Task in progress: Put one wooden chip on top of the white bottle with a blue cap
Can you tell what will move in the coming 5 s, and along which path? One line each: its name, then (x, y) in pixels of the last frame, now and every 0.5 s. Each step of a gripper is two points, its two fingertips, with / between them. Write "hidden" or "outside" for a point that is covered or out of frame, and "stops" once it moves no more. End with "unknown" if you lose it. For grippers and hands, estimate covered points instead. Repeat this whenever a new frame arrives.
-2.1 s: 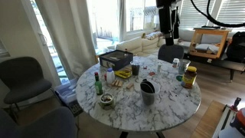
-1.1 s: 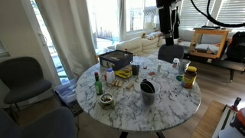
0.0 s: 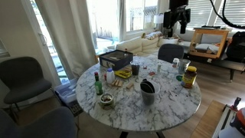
gripper: (182, 34)/(170, 37) (182, 34)/(170, 37) (171, 39)/(158, 41) (165, 46)/(152, 47) (165, 45)/(152, 46) (147, 56)/(136, 54) (139, 73)/(129, 70) (138, 75)/(127, 72) (140, 78)/(129, 74) (141, 77)/(131, 74) (142, 78)/(132, 75)

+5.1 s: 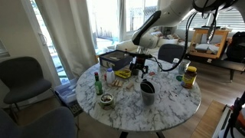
wooden block: (130, 86) (130, 86) (130, 86) (130, 81) (129, 76) (128, 71) (118, 68) (107, 57) (109, 58) (110, 61) (111, 63)
gripper: (142, 78)/(132, 76) (141, 80)/(131, 78) (137, 84)/(129, 81) (133, 86)/(130, 85) (132, 84)/(129, 83) (131, 73)/(128, 72) (121, 70)/(118, 68) (110, 57)/(108, 55) (112, 59)/(110, 57) (114, 61)/(111, 60) (114, 62)/(112, 61)

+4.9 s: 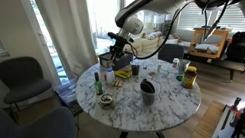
wooden block: (110, 62) (112, 65) (111, 64) (111, 65) (111, 65) (111, 66) (110, 66) stops
gripper: (114, 62)/(112, 60) (114, 65)/(112, 64) (113, 65)/(111, 64) (113, 65)/(111, 64) (113, 66)/(111, 65) (112, 67)/(110, 66) stops

